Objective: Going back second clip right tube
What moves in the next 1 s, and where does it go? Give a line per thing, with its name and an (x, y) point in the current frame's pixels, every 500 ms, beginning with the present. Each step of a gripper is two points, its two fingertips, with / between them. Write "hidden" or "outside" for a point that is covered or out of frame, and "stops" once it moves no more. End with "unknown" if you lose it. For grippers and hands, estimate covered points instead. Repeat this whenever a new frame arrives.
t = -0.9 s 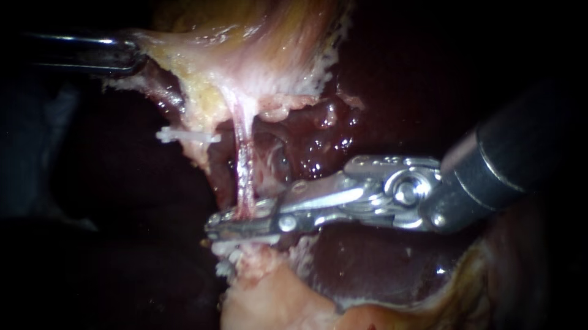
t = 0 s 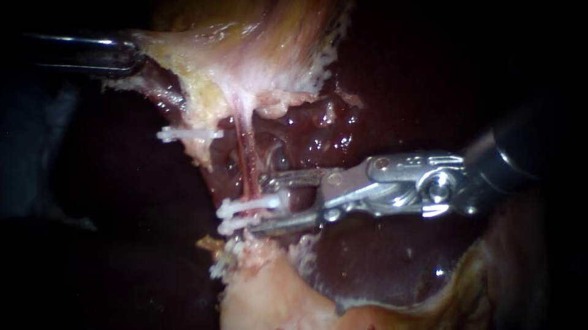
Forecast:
left gripper: (149, 49)/(145, 67) (149, 49)/(145, 67) (166, 60)/(163, 76)
right gripper: (264, 184)/(248, 230) (341, 160)/(336, 217) (363, 156)/(361, 215)

